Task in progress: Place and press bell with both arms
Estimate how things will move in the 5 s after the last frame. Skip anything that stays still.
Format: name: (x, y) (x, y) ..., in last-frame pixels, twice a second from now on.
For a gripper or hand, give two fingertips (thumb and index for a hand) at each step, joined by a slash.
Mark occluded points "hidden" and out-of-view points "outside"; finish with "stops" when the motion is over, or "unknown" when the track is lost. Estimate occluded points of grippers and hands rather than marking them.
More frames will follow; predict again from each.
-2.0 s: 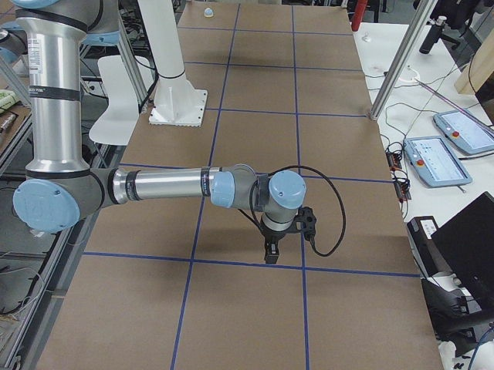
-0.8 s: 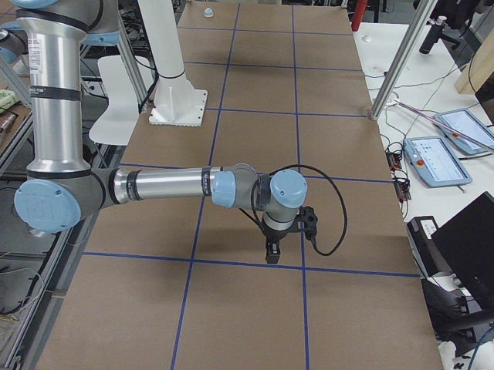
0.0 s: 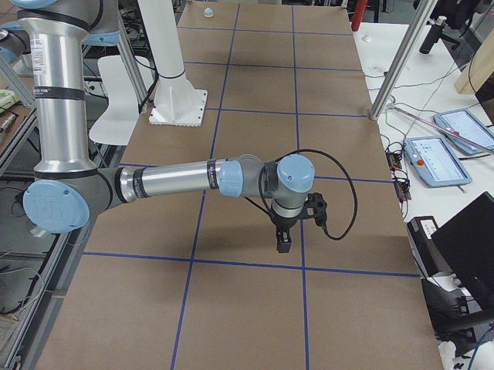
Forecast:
human hand: outside outside outside (472, 17)/(476, 22) (467, 18)/(470, 23) (461, 18)/(465, 24) (458, 19)/(461, 25) stops
robot's left gripper: outside outside outside/(242, 5) outside/(232, 2) (219, 2)/(232, 6) (218, 2)/(230, 3) (213, 7)/(225, 8) (210, 10)/(222, 10) (205, 12)/(217, 13) (199, 14)/(211, 15) (200, 8)/(212, 9)
robot's right gripper: (277, 222)/(280, 249) (277, 222)/(280, 249) (278, 221)/(281, 248) (279, 219)/(283, 246) (280, 214)/(285, 240) (280, 208)/(285, 234) stops

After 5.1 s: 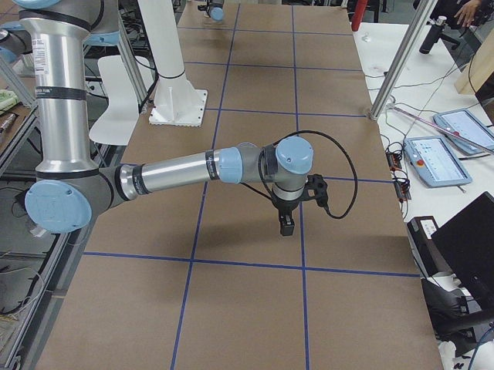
human hand: (455, 17)/(458, 24) (455, 18)/(458, 24) (456, 19)/(459, 25) (456, 19)/(460, 25) (457, 19)/(461, 25) (457, 18)/(461, 24) (457, 17)/(462, 22) (460, 17)/(465, 21) (465, 17)/(470, 21) (469, 18)/(474, 22) (470, 21)/(474, 26)
robot's left gripper: (200, 8)/(212, 8) (201, 9)/(212, 9) (201, 9)/(213, 9) (201, 10)/(213, 10) (201, 10)/(213, 11) (201, 11)/(213, 12) (201, 12)/(212, 13) (203, 10)/(211, 10) (202, 1)/(210, 2) outside outside/(203, 1)

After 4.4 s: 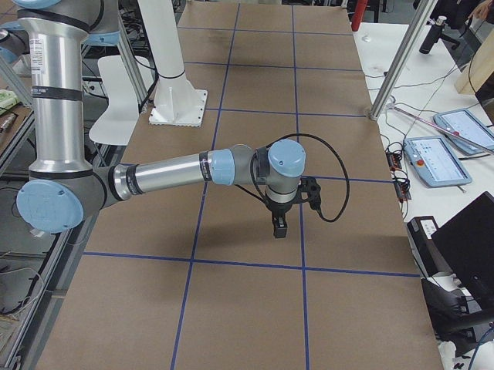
small blue and white bell: hidden hidden (191, 18) (199, 29) (215, 41) (246, 45) (263, 56) (272, 71) (280, 86) (280, 100) (281, 109)
robot's left gripper: outside outside (190, 13)/(199, 17) (192, 29)/(201, 33) (210, 43)/(219, 48) (244, 45)/(253, 51) (270, 48)/(275, 55) (282, 64)/(283, 71) (283, 86)/(282, 91) (282, 101)/(281, 107) (284, 109)/(283, 115)

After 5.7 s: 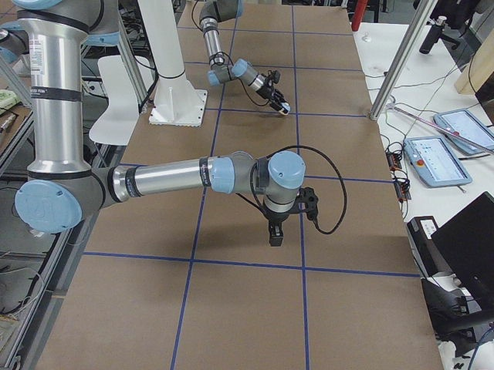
robot's left gripper: (288, 107)/(287, 113) (295, 104)/(294, 111) (296, 107)/(296, 113) (298, 105)/(298, 112) (302, 100)/(301, 109) (316, 85)/(315, 96) (309, 49)/(307, 59) (295, 18)/(290, 26) (288, 5)/(284, 14) stops
robot's right gripper: (270, 215)/(273, 241) (270, 215)/(273, 241) (270, 215)/(273, 241) (270, 214)/(273, 241) (270, 213)/(274, 239) (278, 201)/(282, 227) (300, 155)/(304, 176) (297, 112)/(298, 128) (288, 99)/(287, 109) (291, 96)/(291, 96) (292, 100)/(292, 100)

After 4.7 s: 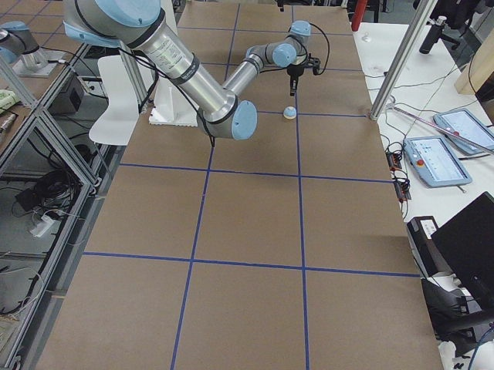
robot's left gripper: (286, 4)/(281, 13) (286, 4)/(281, 13) (286, 4)/(282, 13) (286, 4)/(282, 13) (286, 4)/(282, 13) (286, 5)/(282, 13) (286, 5)/(282, 13) (286, 5)/(282, 13) (285, 4)/(281, 13) (282, 4)/(279, 12) outside/(274, 6)
robot's right gripper: (292, 96)/(292, 96) (292, 101)/(292, 101) (292, 104)/(292, 104) (294, 107)/(294, 107) (294, 108)/(294, 108) (293, 107)/(293, 107) (291, 110)/(291, 110) (294, 103)/(294, 103) (299, 100)/(299, 103) (298, 130)/(304, 144) (290, 182)/(298, 202)

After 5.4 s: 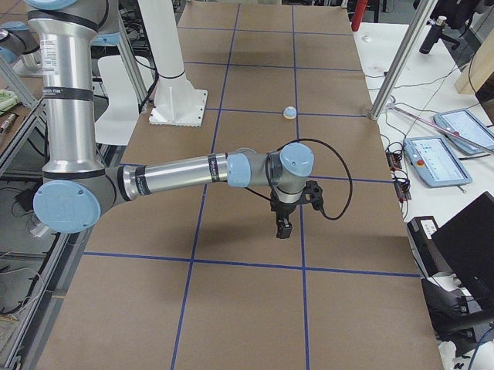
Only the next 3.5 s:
robot's right gripper: (274, 212)/(280, 236) (263, 227)/(267, 253) (257, 229)/(260, 256) (254, 231)/(257, 258) (255, 230)/(257, 258) stops

